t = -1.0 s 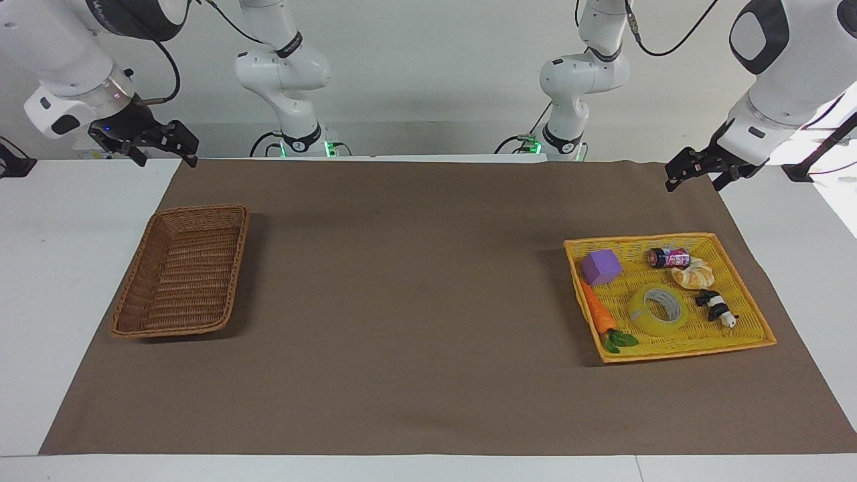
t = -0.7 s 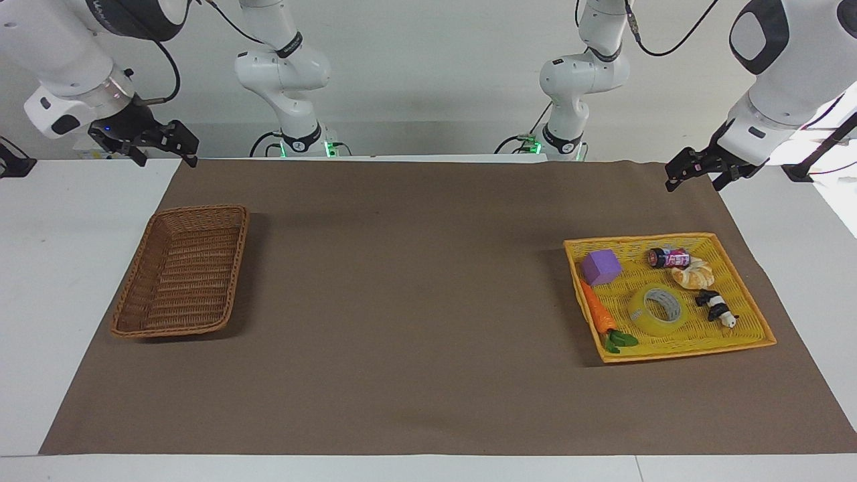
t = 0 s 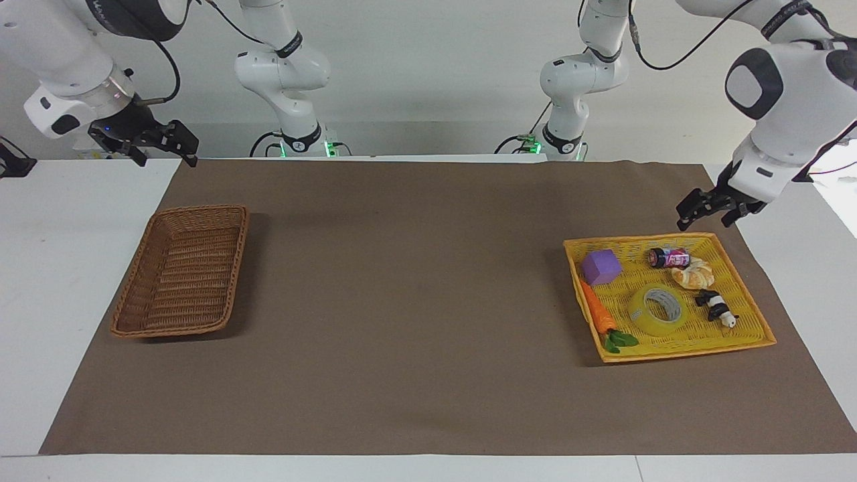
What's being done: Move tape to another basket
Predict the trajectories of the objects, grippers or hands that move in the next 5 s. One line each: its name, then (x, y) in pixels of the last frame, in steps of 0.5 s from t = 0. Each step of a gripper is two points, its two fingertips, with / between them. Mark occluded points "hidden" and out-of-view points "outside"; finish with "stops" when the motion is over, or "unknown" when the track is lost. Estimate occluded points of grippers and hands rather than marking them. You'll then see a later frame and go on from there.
yellow tape roll: (657, 309) (657, 309) (657, 309) (653, 308) (600, 296) (507, 275) (467, 267) stops
robot's left gripper: (684, 226)/(726, 222) (673, 303)/(708, 297) (661, 310)/(683, 304) (663, 310)/(670, 308) (651, 304)/(657, 301) (473, 267)/(481, 266) (479, 273)/(487, 272) (473, 270)/(481, 269) stops
robot's right gripper: (145, 162)/(192, 163) (145, 162)/(192, 163) (145, 162)/(192, 163) (145, 162)/(192, 163) (145, 162)/(192, 163) (144, 162)/(191, 163) (158, 173)/(202, 163) (303, 242)/(324, 220) (390, 268)/(407, 252) (422, 273)/(439, 257) (434, 269)/(452, 253)

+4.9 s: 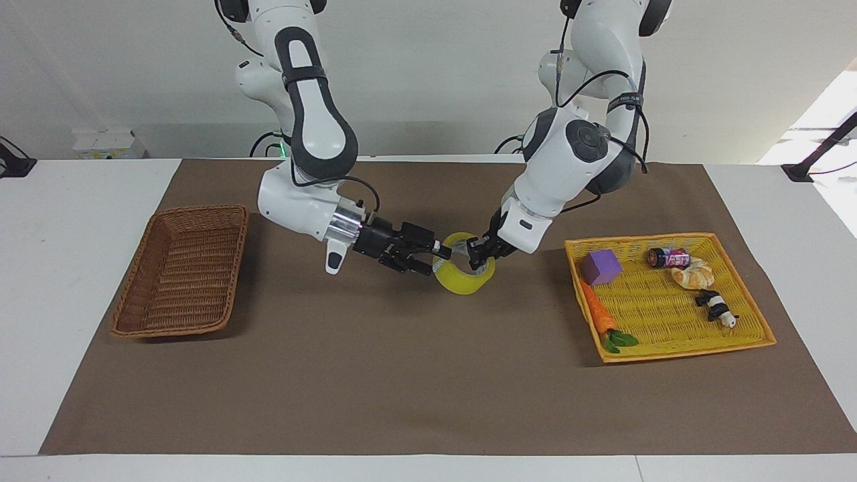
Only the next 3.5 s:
yellow tape roll: (463, 264) (463, 264) (451, 264) (386, 267) (266, 254) (188, 248) (194, 257) (191, 266)
robot's left gripper: (474, 268)/(482, 266) (474, 268)/(482, 266) (474, 267)/(483, 265) (527, 249)/(559, 239) (674, 240)/(704, 227) (747, 228)/(769, 214) (726, 206)/(762, 193) (721, 177)/(767, 168)
robot's right gripper: (431, 271)/(449, 255) (441, 268)/(455, 255) (444, 267)/(455, 258) (417, 273)/(428, 263) (224, 256)/(230, 246) (169, 254)/(175, 243) (177, 260)/(183, 249) (162, 272)/(179, 251)

